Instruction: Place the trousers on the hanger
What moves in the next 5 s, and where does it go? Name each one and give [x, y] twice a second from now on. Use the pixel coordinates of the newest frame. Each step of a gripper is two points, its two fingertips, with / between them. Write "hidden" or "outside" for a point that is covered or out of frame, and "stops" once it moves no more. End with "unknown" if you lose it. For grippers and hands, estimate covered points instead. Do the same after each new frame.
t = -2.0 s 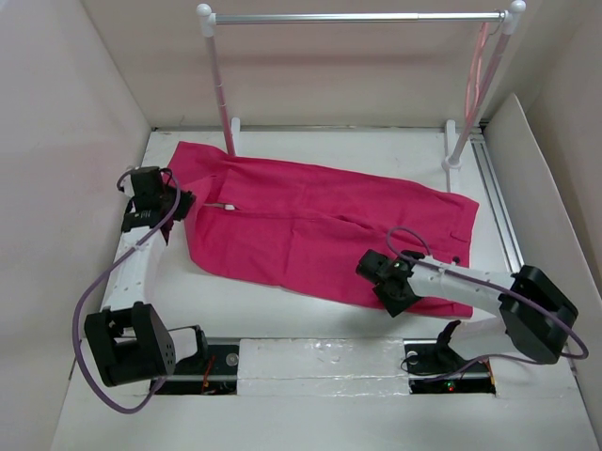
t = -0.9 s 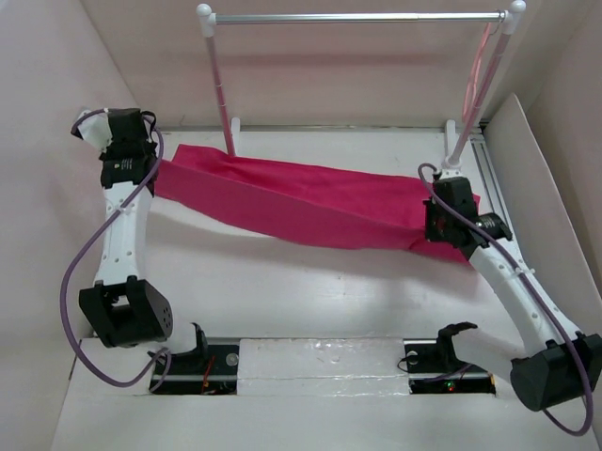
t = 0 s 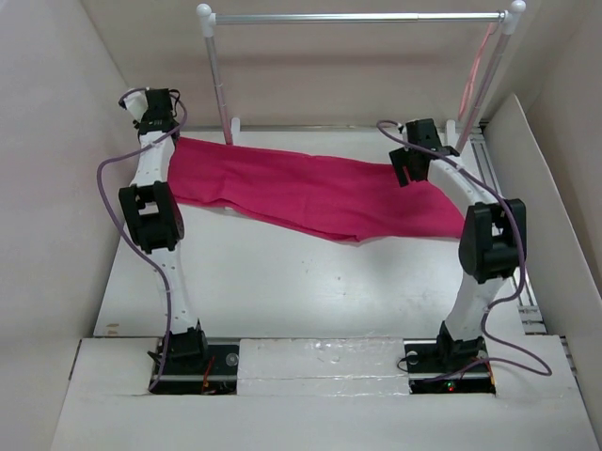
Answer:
magenta trousers: [320, 195] [319, 195] [319, 195] [319, 195] [318, 194] [317, 194] [317, 195] [317, 195] [317, 195] [319, 195] [323, 226]
robot's left gripper: [160, 137]/[164, 132] [142, 177]/[162, 154] [155, 202]/[165, 185] [162, 191]/[166, 184] [167, 189]/[168, 188] [152, 183]/[160, 174] [151, 205]/[165, 189] [161, 210]/[172, 191] [168, 198]/[169, 196] [166, 201]/[167, 200] [158, 237]/[159, 236]
robot's right gripper: [409, 180]/[437, 170] [393, 205]/[393, 205] [385, 227]/[395, 222] [380, 229]/[390, 224] [376, 231]/[385, 225] [369, 235]/[378, 229] [375, 233]/[375, 233] [406, 234]/[433, 231] [438, 236]/[459, 252] [450, 232]/[450, 232] [475, 250]/[475, 250]

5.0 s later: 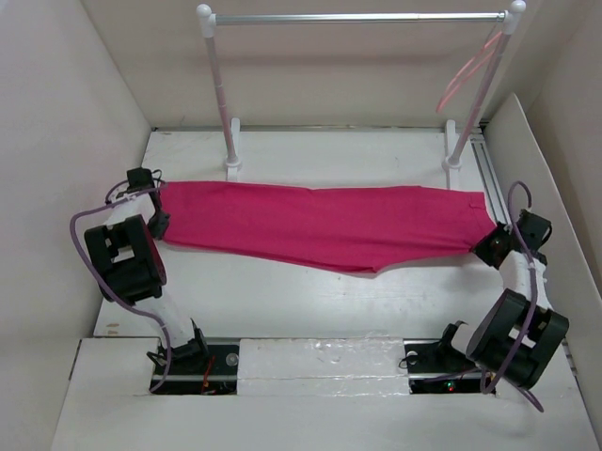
magenta trousers: [324, 225] [319, 247] [317, 248] [317, 246] [317, 245] [322, 245] [348, 244] [337, 242] [327, 241] [316, 246] [315, 249]
robot's left gripper: [158, 237]/[159, 236] [140, 265]/[155, 246] [214, 217]/[235, 199] [235, 239]/[256, 226] [236, 239]/[257, 227] [237, 237]/[257, 226] [267, 247]/[285, 241] [296, 225]/[316, 222] [212, 175]/[232, 164] [189, 185]/[209, 170] [233, 191]/[255, 181]
robot's right gripper: [475, 250]/[475, 250] [466, 249]/[490, 266] [472, 263]/[495, 286] [477, 257]/[486, 267] [473, 248]/[495, 269] [481, 247]/[482, 247] [537, 201]/[541, 204] [484, 162]/[488, 163] [356, 163]/[360, 163] [256, 213]/[266, 206] [309, 216]/[309, 216]

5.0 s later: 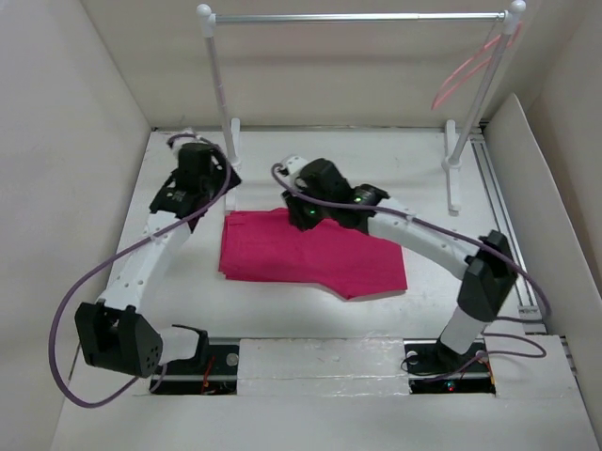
pink hanger: [476, 65] [476, 65] [476, 65] [476, 65] [476, 60] [479, 46] [453, 57] [417, 119] [393, 166] [396, 174] [400, 182]
robot's left gripper: [214, 188]/[235, 176] [240, 248]/[259, 241] [254, 203]/[256, 202] [269, 209]/[271, 209] [270, 210]/[272, 209] [272, 209]/[276, 208] [302, 154]/[318, 152] [356, 137]/[379, 139] [384, 165]/[401, 167] [373, 181]/[386, 183] [389, 186]/[391, 186]
robot's right gripper: [290, 220]/[294, 216] [377, 131]/[378, 131] [459, 65]/[477, 71] [444, 61]/[453, 72] [428, 75]/[430, 78] [429, 78]/[429, 79] [408, 109]/[409, 109] [392, 166]/[393, 166] [380, 212]/[381, 212] [379, 213]/[380, 213] [380, 223]/[386, 224]

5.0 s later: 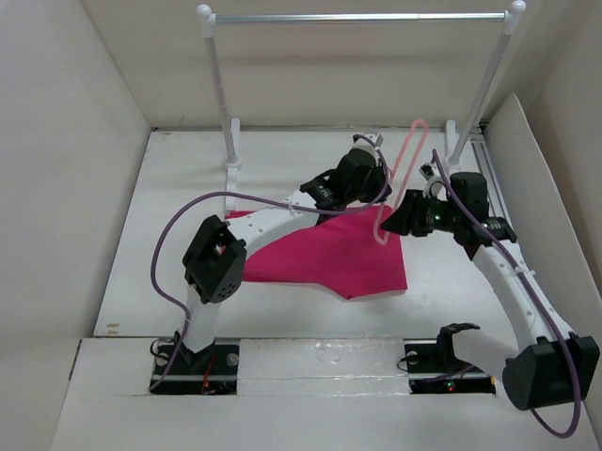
magenta trousers: [315, 249] [315, 249] [315, 249] [315, 249] [315, 249] [316, 249] [327, 244] [334, 245] [339, 245] stops
pink hanger: [400, 182] [398, 235] [400, 244] [397, 244] [398, 244] [395, 246] [378, 249] [352, 246] [337, 243] [337, 239] [347, 229]
robot's left gripper: [388, 189]/[390, 189] [390, 234]/[392, 233] [393, 246]/[395, 245] [390, 252]/[392, 251] [393, 254]/[395, 253] [390, 257]/[391, 256] [367, 254]/[369, 254] [328, 250]/[329, 250] [329, 245]/[331, 244] [333, 243]/[335, 243] [341, 222]/[344, 222]
robot's right gripper: [380, 225]/[389, 225] [414, 226]/[414, 226] [406, 251]/[406, 251] [403, 246]/[411, 247] [394, 249]/[403, 249] [394, 249]/[394, 249] [410, 227]/[410, 227] [422, 239]/[422, 239] [422, 243]/[422, 243] [421, 245]/[421, 245] [410, 215]/[431, 218]

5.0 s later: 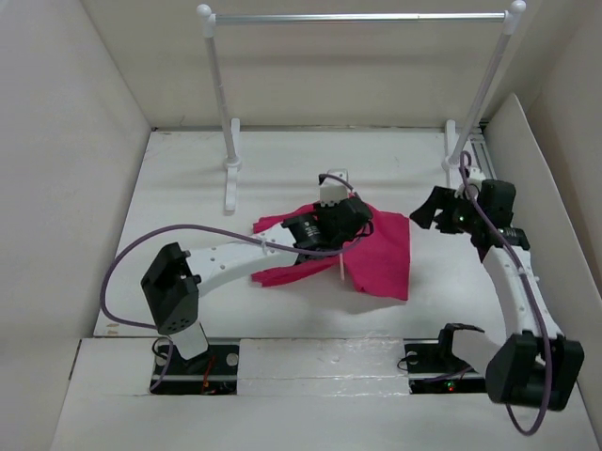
magenta trousers: [340, 249] [348, 227] [343, 227] [343, 213] [353, 197] [378, 170] [407, 152] [432, 144] [458, 135] [474, 132] [479, 127]
pink hanger: [347, 230] [358, 195] [359, 196] [358, 186] [367, 155] [383, 117] [410, 88] [431, 76] [460, 68] [482, 66] [488, 65]
robot's left gripper: [341, 222]/[344, 221] [354, 187]/[357, 187] [356, 189]/[358, 189] [354, 181]/[361, 181] [309, 130]/[351, 122] [290, 162]/[330, 157] [291, 164]/[332, 161] [295, 166]/[336, 163] [300, 168]/[340, 166] [302, 169]/[342, 167] [304, 170]/[344, 169]
robot's right gripper: [410, 215]/[431, 217] [367, 215]/[379, 206] [336, 230]/[343, 226] [340, 226]/[342, 226] [361, 174]/[362, 175] [398, 116]/[400, 116] [447, 82]/[449, 82] [481, 60]/[482, 60] [514, 49]/[515, 50] [524, 54]/[525, 54] [511, 60]/[513, 60]

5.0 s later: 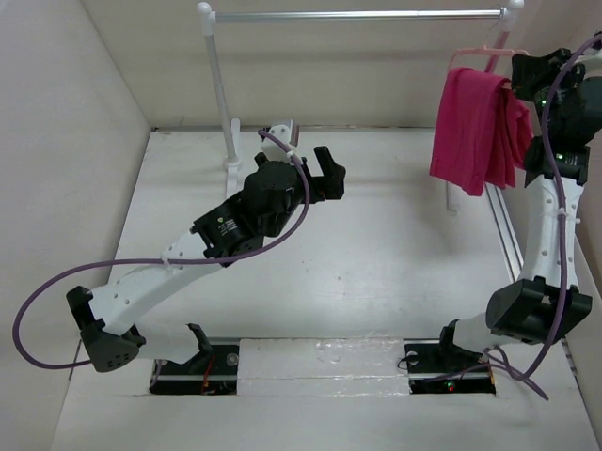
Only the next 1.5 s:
magenta trousers: [481, 130] [458, 104] [451, 107] [448, 105]
pink hanger: [490, 65] [471, 63] [467, 73] [472, 70]
robot's left gripper: [303, 170]/[344, 168] [307, 173]/[347, 171] [305, 181]/[345, 180] [288, 217]/[323, 213]
robot's right gripper: [518, 54]/[519, 54] [480, 89]/[502, 94] [458, 122]/[491, 126] [398, 242]/[427, 233]

